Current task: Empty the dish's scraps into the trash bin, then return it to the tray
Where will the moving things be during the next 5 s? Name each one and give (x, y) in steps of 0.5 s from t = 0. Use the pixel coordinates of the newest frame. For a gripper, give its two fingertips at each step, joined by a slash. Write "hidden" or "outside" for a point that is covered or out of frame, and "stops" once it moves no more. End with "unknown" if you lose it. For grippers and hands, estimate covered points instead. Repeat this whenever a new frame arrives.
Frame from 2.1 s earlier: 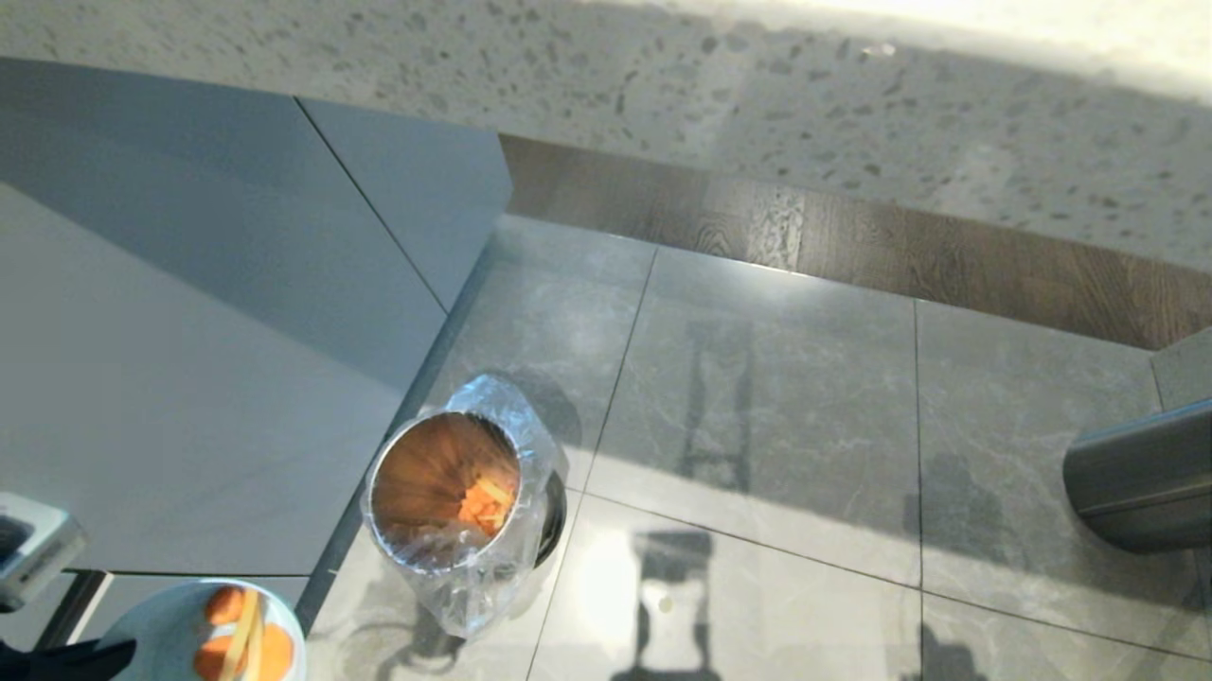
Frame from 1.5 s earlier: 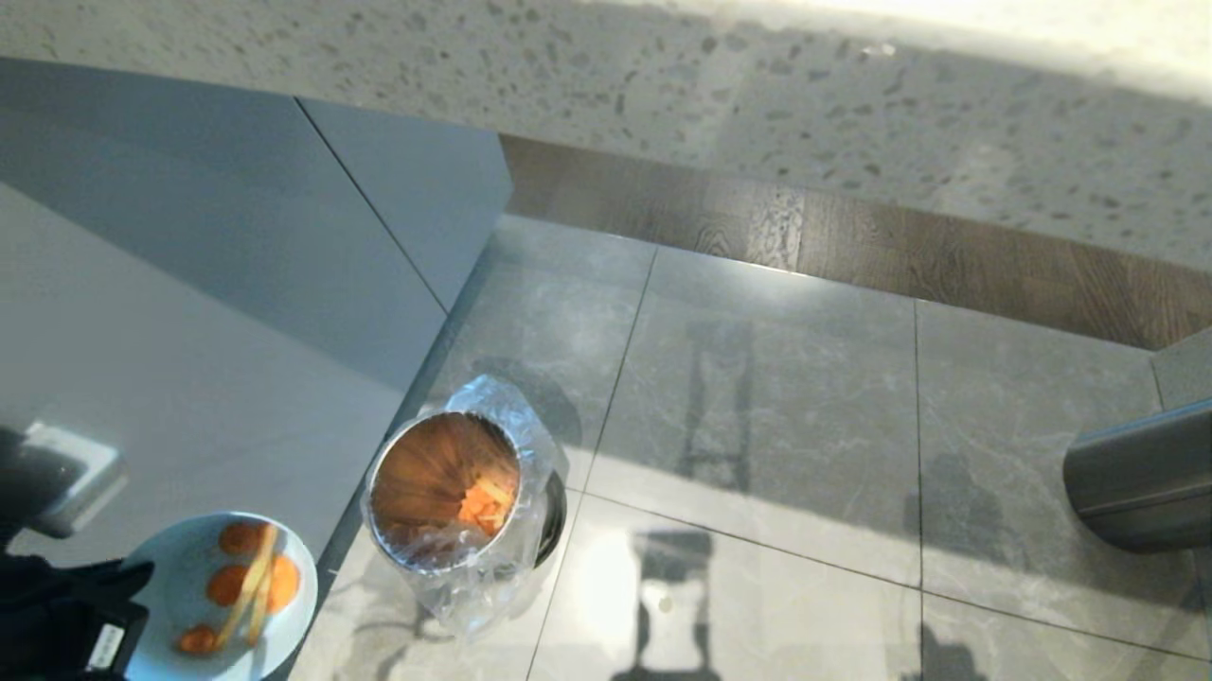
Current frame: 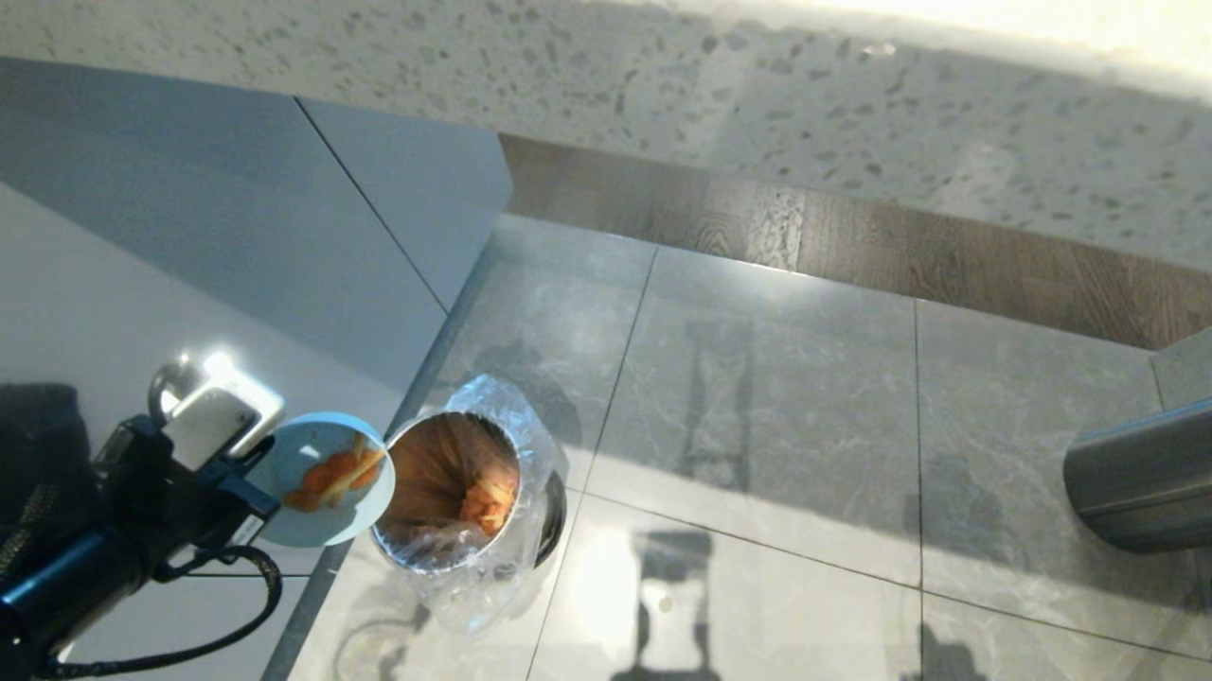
light blue dish: (318, 479) (340, 455) (356, 414) (344, 372) (322, 336) (285, 311) (272, 283) (258, 265) (230, 258) (203, 246) (191, 243)
orange and yellow vegetable scraps: (337, 475) (359, 451) (375, 412) (369, 372) (355, 344) (330, 334) (325, 305) (317, 284) (293, 282) (277, 278) (276, 281)
robot's left gripper: (268, 443)/(271, 445) (298, 414)/(301, 417) (313, 376)/(316, 378) (322, 359)/(325, 362) (257, 292)/(261, 295) (204, 277)/(209, 279) (208, 249)/(212, 251) (182, 229)/(188, 231) (141, 224)/(147, 226) (114, 222)/(120, 224) (103, 220)/(110, 222)

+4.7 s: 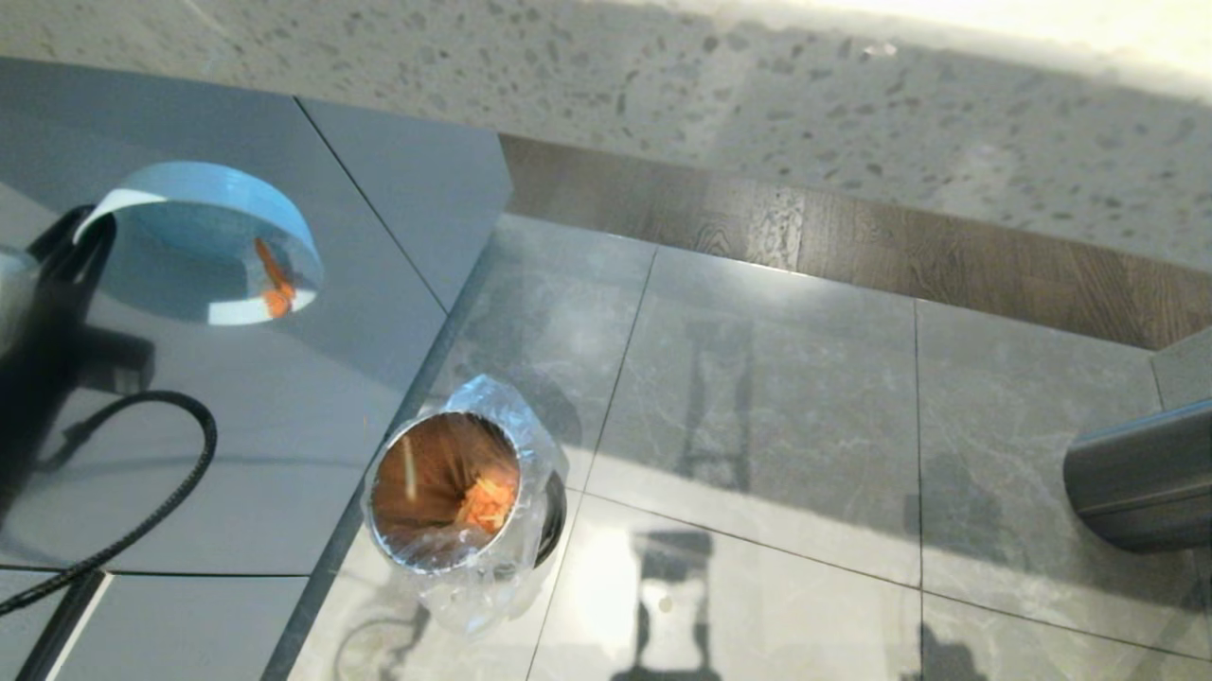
light blue dish: (197, 244) (186, 242) (172, 238) (153, 227) (102, 199) (113, 248) (251, 338) (280, 384) (325, 398) (354, 421) (366, 425)
orange and yellow vegetable scraps: (276, 282) (275, 280) (265, 278) (250, 270) (210, 246) (214, 294) (313, 378) (321, 414) (349, 427) (365, 452) (368, 458)
robot's left gripper: (110, 219)/(116, 221) (96, 218)/(102, 220) (65, 203)/(72, 205) (53, 203)/(61, 205) outside outside/(6, 233) (175, 317)/(181, 320) (220, 367)/(224, 369) (293, 368)/(296, 369) (310, 388)/(313, 389) (335, 383)/(337, 385)

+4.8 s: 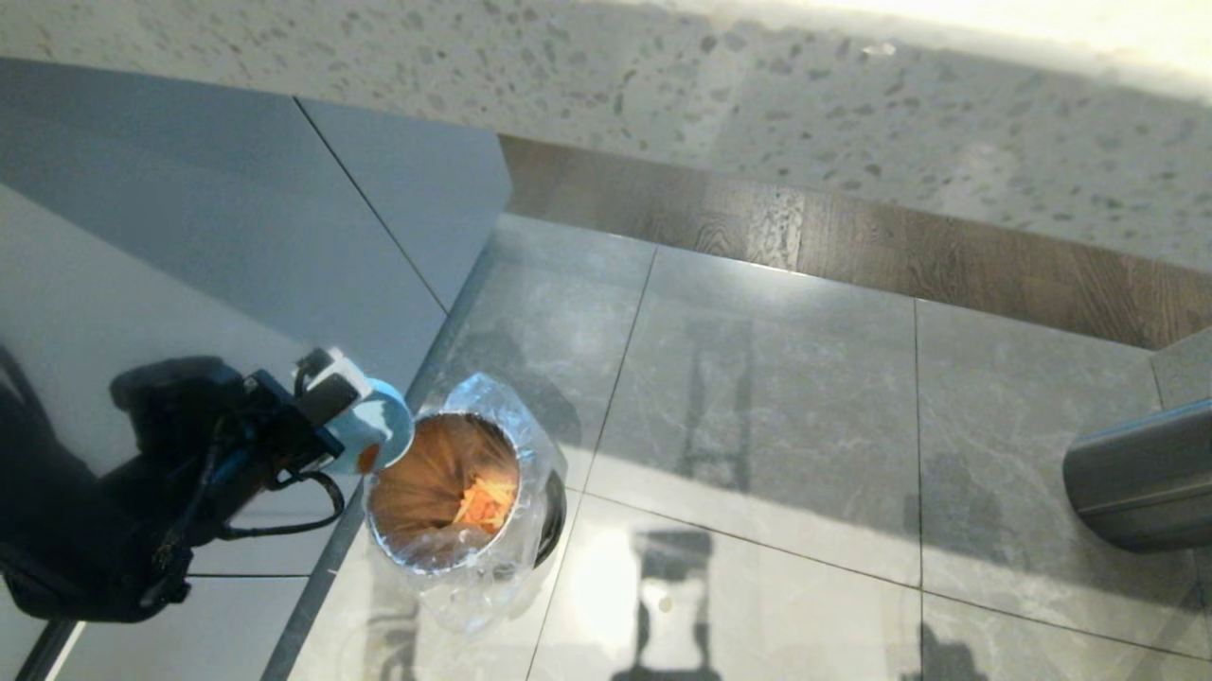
light blue dish: (364, 426) (371, 423) (375, 411) (379, 397) (392, 408) (411, 410) (429, 384) (402, 370) (371, 387) (318, 348) (306, 299)
orange and yellow vegetable scraps: (369, 458) (367, 458) (366, 458) hidden hidden hidden hidden (424, 392) hidden (284, 331) (310, 327)
robot's left gripper: (325, 395)/(327, 397) (333, 378)/(335, 381) (340, 375)/(342, 377) (373, 356)/(374, 358) (370, 330)/(372, 332) (389, 391)/(392, 393) (385, 348)/(388, 350) (368, 343)/(372, 344) (324, 349)/(327, 351) (291, 276)/(293, 280) (295, 269)/(296, 272)

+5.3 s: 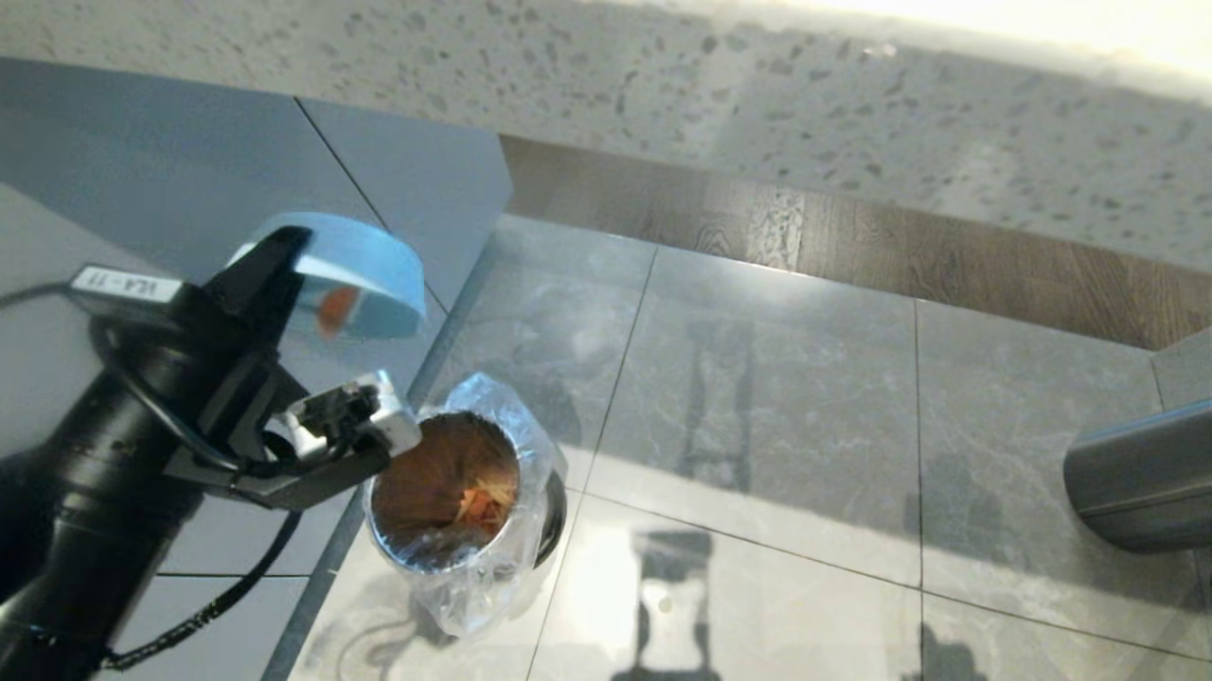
light blue dish: (324, 276) (354, 283) (337, 280) (305, 220) (306, 211) (306, 261) (269, 408) (234, 563) (232, 669) (204, 679) (176, 679)
orange and yellow vegetable scraps: (337, 308) (367, 321) (356, 323) (329, 277) hidden hidden hidden hidden hidden hidden hidden
robot's left gripper: (318, 242)/(320, 246) (339, 240)/(342, 245) (316, 244)/(319, 248) (267, 177)/(272, 182) (264, 147)/(269, 153) (288, 204)/(291, 208) (199, 357)/(203, 360) (161, 542)/(165, 544) outside outside outside

